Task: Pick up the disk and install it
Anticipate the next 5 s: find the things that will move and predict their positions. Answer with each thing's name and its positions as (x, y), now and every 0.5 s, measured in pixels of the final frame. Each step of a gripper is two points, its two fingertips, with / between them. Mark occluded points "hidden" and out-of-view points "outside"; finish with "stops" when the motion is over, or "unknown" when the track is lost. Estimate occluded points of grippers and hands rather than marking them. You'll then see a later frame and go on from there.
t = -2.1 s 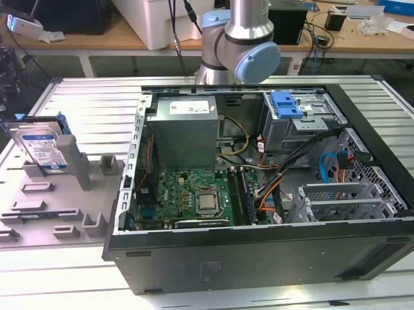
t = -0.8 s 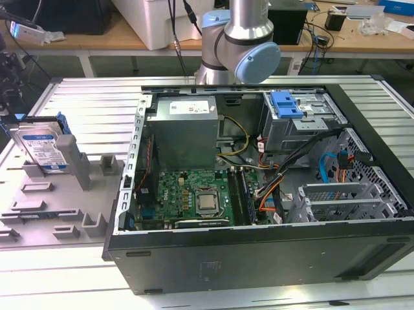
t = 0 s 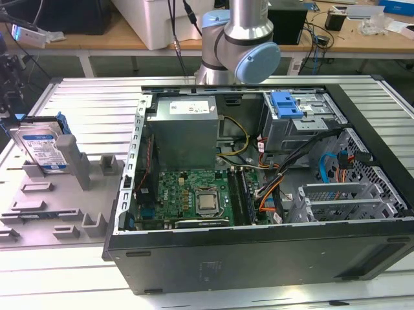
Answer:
gripper: (21, 117)/(14, 130) (22, 118)/(14, 131) (22, 119)/(15, 132) (23, 121)/(16, 133) (24, 122)/(17, 134) (25, 123)/(18, 136) (26, 125)/(19, 137) (27, 127)/(20, 139) (28, 129)/(21, 142) stops

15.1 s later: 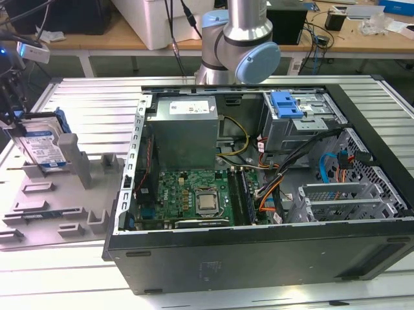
hard drive in blue caddy: (41, 141) (41, 140) (40, 139) (39, 137) (38, 136) (37, 134) (36, 133) (35, 131) (35, 130) (33, 127) (32, 125)
gripper: (24, 131)/(19, 140) (24, 129)/(18, 138) (23, 128)/(18, 137) (22, 127)/(16, 135) (20, 124)/(15, 133) (19, 123)/(14, 131) (18, 121)/(12, 130) (17, 120)/(12, 128) (16, 118)/(10, 127) (14, 115)/(8, 124) (12, 112)/(6, 121)

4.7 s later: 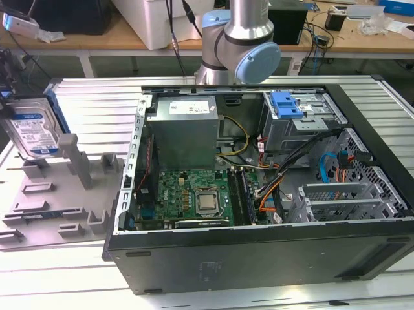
hard drive in blue caddy: (33, 127) (32, 125) (31, 123) (30, 121) (29, 119) (28, 118) (27, 116) (26, 113) (25, 110) (23, 107) (22, 103)
gripper: (13, 114)/(7, 123) (11, 111)/(5, 120) (10, 109)/(4, 117) (8, 107)/(2, 116) (7, 105)/(1, 114) (6, 103)/outside (4, 101)/outside (2, 98)/outside outside outside outside

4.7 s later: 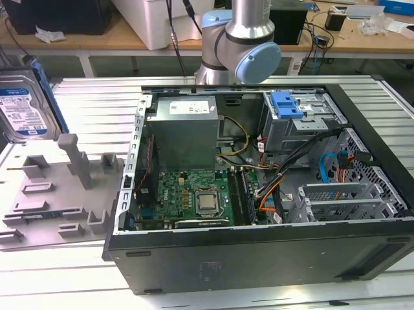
hard drive in blue caddy: (23, 105) (21, 102) (19, 98) (18, 95) (16, 91) (14, 87) (12, 83) (10, 79) (8, 75) (6, 71) (4, 67)

